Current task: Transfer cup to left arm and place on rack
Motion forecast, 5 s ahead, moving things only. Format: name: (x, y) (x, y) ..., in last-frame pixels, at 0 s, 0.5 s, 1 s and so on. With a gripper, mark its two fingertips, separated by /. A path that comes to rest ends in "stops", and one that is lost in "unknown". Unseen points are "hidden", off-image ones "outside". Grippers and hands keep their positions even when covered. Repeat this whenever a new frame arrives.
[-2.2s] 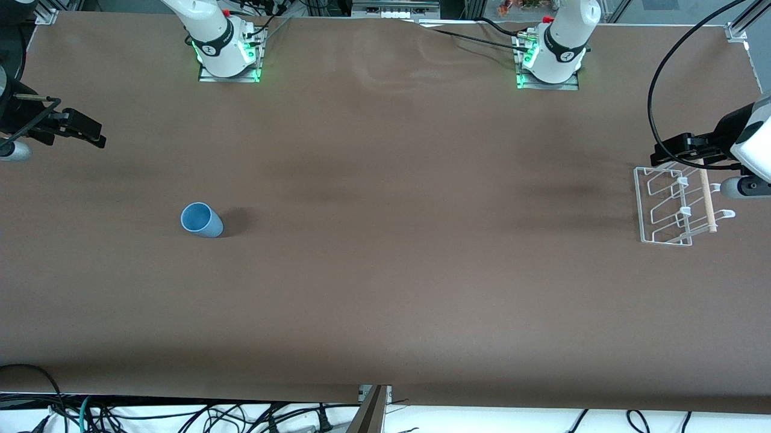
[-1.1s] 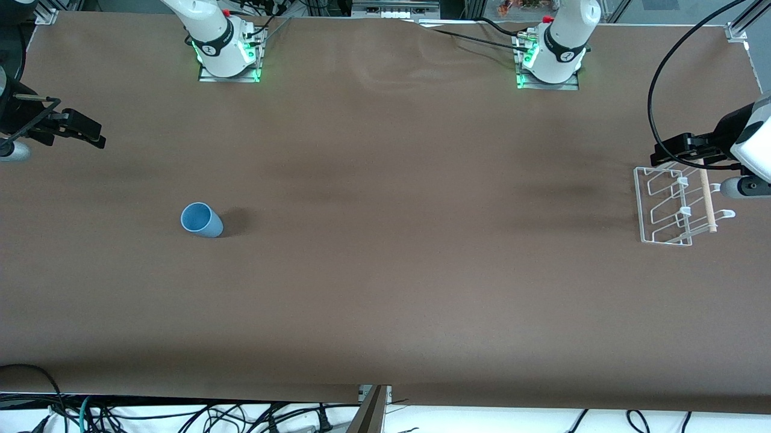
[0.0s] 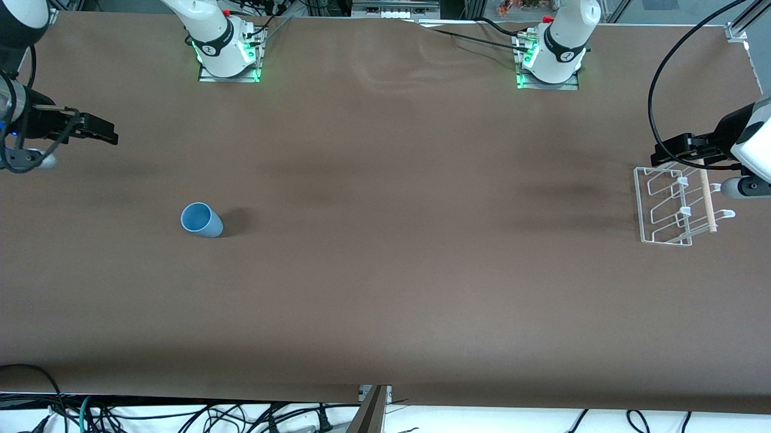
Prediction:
blue cup: (201, 220) (201, 220) (201, 220) (201, 220) (201, 220) (199, 222) (199, 221) (245, 213) (333, 201) (397, 197) (433, 188)
robot's left gripper: (653, 160)/(701, 159) (652, 160)/(700, 159) (652, 161)/(700, 159) (652, 161)/(700, 159) (652, 161)/(700, 160) (651, 162)/(699, 160) (635, 164)/(679, 164) (617, 167)/(658, 170) (569, 170)/(606, 192) (527, 169)/(550, 210) (507, 182)/(515, 227)
robot's right gripper: (69, 139)/(115, 140) (98, 165)/(139, 165) (132, 202)/(168, 201) (150, 216)/(184, 215) (173, 220)/(194, 219) (184, 225)/(186, 225) (175, 223)/(177, 223) (225, 216)/(227, 216) (321, 201)/(322, 201) (386, 200)/(387, 200) (419, 187)/(421, 187)

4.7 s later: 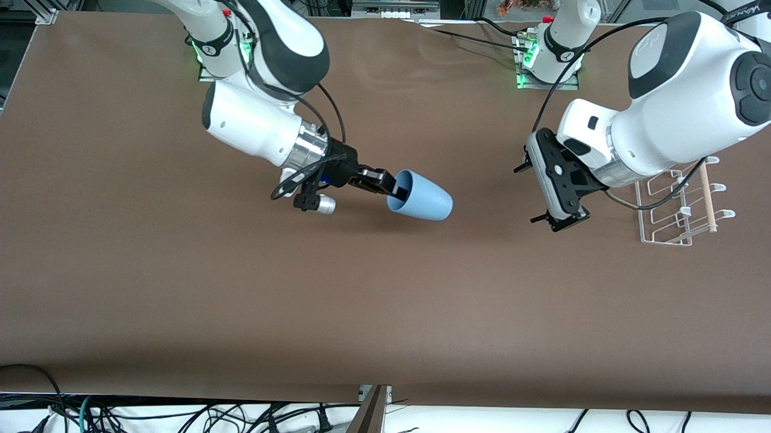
blue cup: (419, 196) (440, 183) (458, 173) (464, 169) (468, 166) (468, 165) (465, 165) (464, 166) (513, 180) (578, 195) (650, 204)
robot's left gripper: (518, 172)/(535, 217) (495, 184)/(503, 229) (485, 180)/(491, 224) (495, 167)/(497, 209) (490, 167)/(489, 207) (478, 167)/(480, 207) (473, 170)/(475, 199) (472, 169)/(475, 197) (507, 175)/(513, 204) (584, 189)/(591, 219) (672, 194)/(679, 223)
robot's right gripper: (403, 197)/(404, 197) (426, 184)/(427, 184) (441, 176)/(443, 176) (448, 172)/(449, 171) (452, 168)/(453, 168) (453, 167)/(454, 167) (451, 168)/(453, 168) (454, 161)/(461, 160) (444, 151)/(470, 144) (397, 147)/(428, 140) (288, 148)/(325, 145)

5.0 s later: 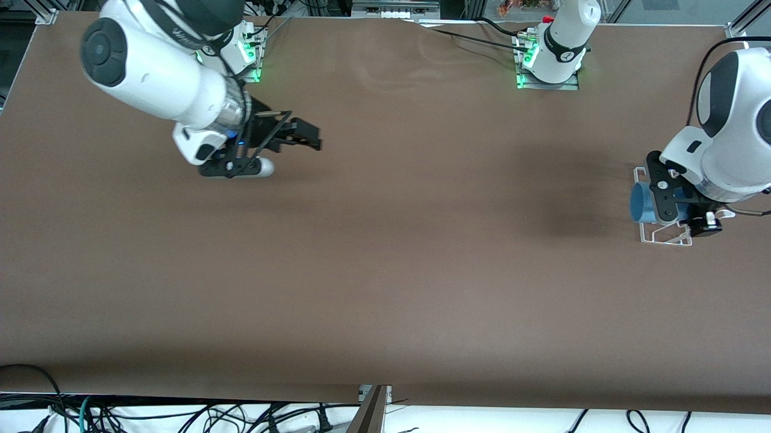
blue cup: (655, 203) (701, 196) (726, 187) (726, 172) (727, 177) (721, 183) (717, 188) (714, 190) (711, 193) stops
robot's left gripper: (679, 193)/(686, 222) (735, 183)/(737, 213) (742, 177)/(735, 206) (747, 153)/(739, 181) (751, 165)/(743, 193) (745, 173)/(738, 200) (743, 181)/(736, 206) (737, 183)/(731, 208) (733, 185)/(727, 209) stops
robot's right gripper: (278, 148)/(316, 146) (175, 171)/(219, 173) (89, 168)/(134, 176) (78, 162)/(124, 168) (41, 157)/(91, 162) (46, 130)/(95, 137) stops

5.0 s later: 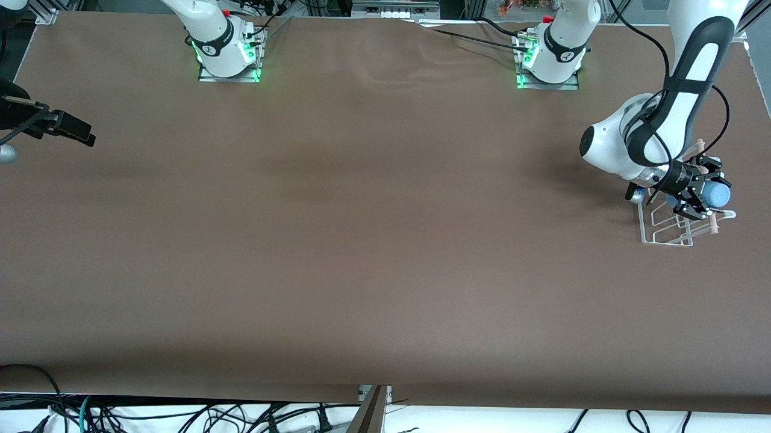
blue cup: (707, 195) (709, 195) (712, 194) (715, 193) (711, 189) (707, 185) (697, 186) (676, 191) (667, 192) stops
robot's left gripper: (731, 188)/(723, 212) (733, 188)/(725, 212) (735, 186)/(728, 211) (738, 185)/(732, 209) (739, 182)/(735, 206) (731, 177)/(727, 201) (720, 178)/(717, 201) (715, 180)/(712, 203) (721, 168)/(729, 201) (710, 173)/(745, 202) (708, 187)/(763, 212)

